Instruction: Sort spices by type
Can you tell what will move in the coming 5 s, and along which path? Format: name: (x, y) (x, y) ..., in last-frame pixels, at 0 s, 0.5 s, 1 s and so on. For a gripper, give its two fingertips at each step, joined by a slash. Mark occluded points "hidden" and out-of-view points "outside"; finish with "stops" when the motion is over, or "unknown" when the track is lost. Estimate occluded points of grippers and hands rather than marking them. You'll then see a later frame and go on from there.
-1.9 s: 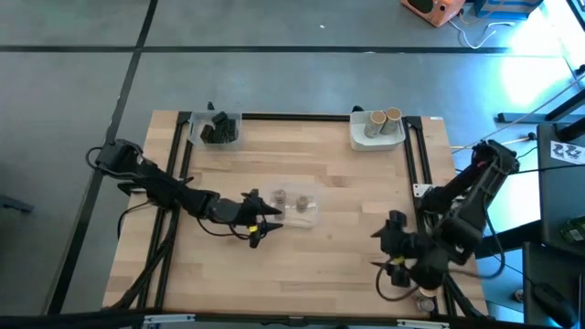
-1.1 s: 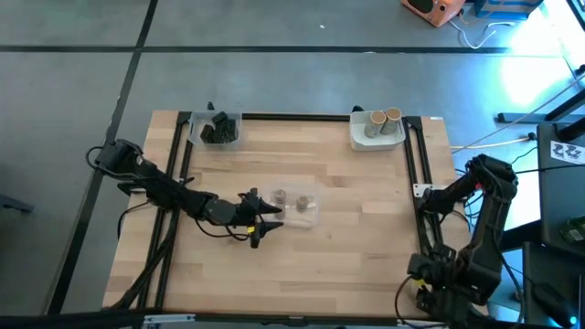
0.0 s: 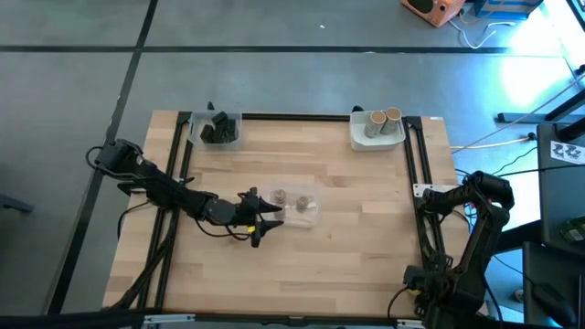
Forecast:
tall spice jar with wooden lid: hidden hidden (384, 252) (371, 199) hidden hidden hidden hidden (363, 131) hidden (363, 131)
robot's left gripper: (282, 210)/(284, 221) (283, 210)/(284, 221) (283, 210)/(284, 221) (284, 205)/(286, 216) (285, 193)/(288, 204) (285, 185)/(288, 197) stops
robot's right gripper: (422, 294)/(429, 272) (420, 292)/(426, 274) (393, 272)/(398, 254) (372, 211)/(381, 194) (370, 156)/(381, 141) (364, 132)/(376, 120) (362, 127)/(373, 116) (358, 134)/(368, 123) (360, 136)/(371, 123) (358, 137)/(369, 121) (360, 179)/(368, 160)

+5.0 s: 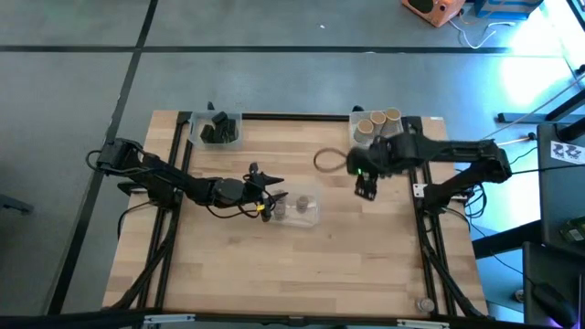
robot's left gripper: (284, 181)/(288, 192) (287, 183)/(290, 195) (287, 182)/(290, 194) (287, 182)/(290, 194) (287, 182)/(290, 194) (287, 182)/(290, 194) (287, 182)/(290, 194) (287, 182)/(290, 194) (287, 183)/(290, 194) (285, 187)/(288, 199) (274, 195)/(276, 207)
robot's right gripper: (360, 179)/(368, 160) (371, 233)/(376, 211) (397, 282)/(400, 260) (418, 307)/(420, 285) (425, 314)/(426, 292) (427, 314)/(427, 291) (427, 313)/(426, 293) (416, 304)/(417, 292) (387, 269)/(387, 258) (355, 240)/(355, 229) (310, 216)/(311, 204)

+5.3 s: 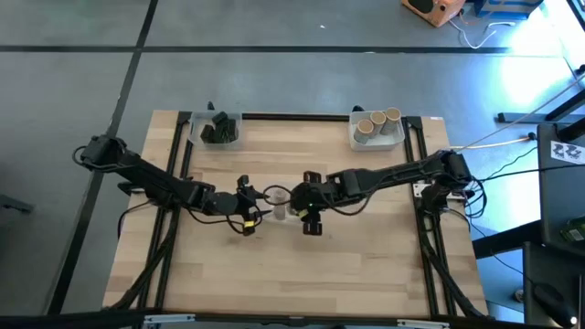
robot's left gripper: (270, 198)/(272, 210) (269, 196)/(272, 208) (269, 196)/(272, 208) (269, 196)/(272, 208) (269, 196)/(272, 208) (269, 195)/(272, 207) (269, 189)/(273, 201) (272, 193)/(273, 198) (249, 187)/(249, 188) (235, 184)/(235, 184) (228, 181)/(228, 182)
robot's right gripper: (297, 213)/(298, 202) (301, 218)/(301, 207) (304, 222)/(304, 211) (304, 222)/(304, 210) (311, 225)/(310, 207) (327, 229)/(324, 211) (343, 213)/(342, 202) (354, 192)/(354, 184) (365, 192)/(365, 183) (363, 190)/(362, 184) (360, 190)/(360, 189)

